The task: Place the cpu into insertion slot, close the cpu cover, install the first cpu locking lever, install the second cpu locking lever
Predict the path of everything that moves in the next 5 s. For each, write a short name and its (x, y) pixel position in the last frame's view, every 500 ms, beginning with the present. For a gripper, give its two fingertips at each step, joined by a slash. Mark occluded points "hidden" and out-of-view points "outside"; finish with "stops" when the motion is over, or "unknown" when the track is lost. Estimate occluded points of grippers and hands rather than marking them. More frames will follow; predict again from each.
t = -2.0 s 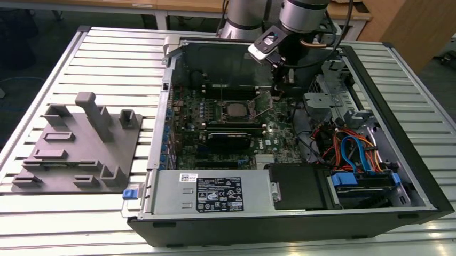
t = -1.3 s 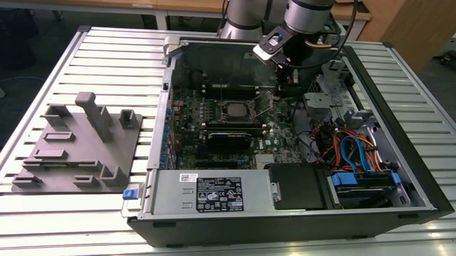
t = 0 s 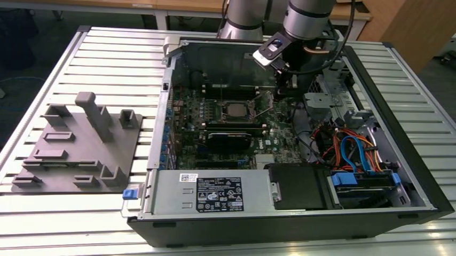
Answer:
metal CPU socket cover: (261, 105) (261, 104) (261, 103) (260, 103) (260, 102) (259, 102) (259, 101) (258, 101) (257, 101) stops
gripper: (277, 102)/(277, 102) (274, 102)/(274, 102) (274, 102)/(274, 102) (273, 102)/(273, 102) (272, 102)/(272, 102) (271, 102)/(271, 102) (270, 102)/(270, 102) (269, 103)/(269, 102) (267, 103)/(267, 102) (266, 103)/(266, 103) (263, 103)/(263, 103)

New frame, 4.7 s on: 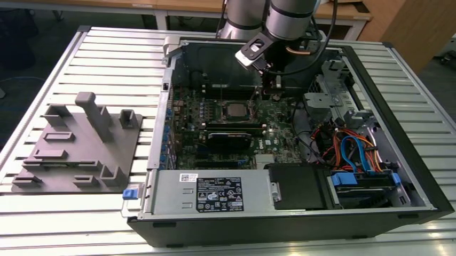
metal CPU socket cover: (254, 100) (254, 100) (253, 100) (253, 100) (252, 100) (251, 100) (243, 104) (238, 108) stops
gripper: (263, 103)/(263, 103) (263, 103)/(263, 103) (262, 103)/(262, 103) (261, 103)/(261, 103) (261, 103)/(261, 103) (258, 103)/(258, 103) (257, 103)/(257, 103) (256, 103)/(256, 103) (256, 103)/(256, 103) (252, 104)/(252, 104) (245, 105)/(245, 105)

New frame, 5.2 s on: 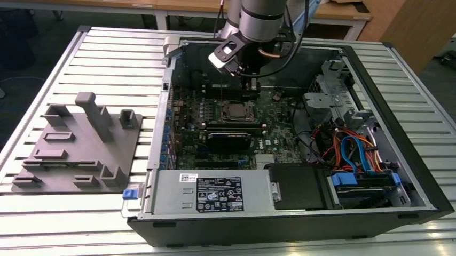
gripper: (242, 105)/(242, 105) (239, 106)/(239, 106) (235, 107)/(235, 107) (232, 108)/(232, 108) (229, 110)/(229, 110) (227, 113)/(227, 112) stops

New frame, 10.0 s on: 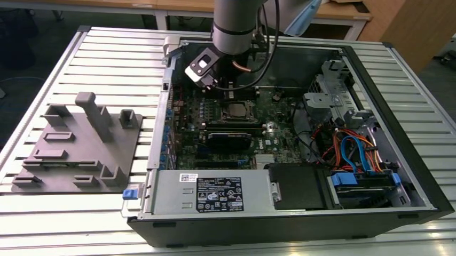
gripper: (224, 110)/(224, 110) (224, 110)/(224, 110) (225, 110)/(225, 110) (229, 110)/(229, 110) (233, 110)/(233, 110) (234, 110)/(234, 110) (234, 110)/(234, 110) (234, 110)/(234, 110) (234, 110)/(234, 110) (235, 106)/(235, 106) (235, 102)/(235, 102)

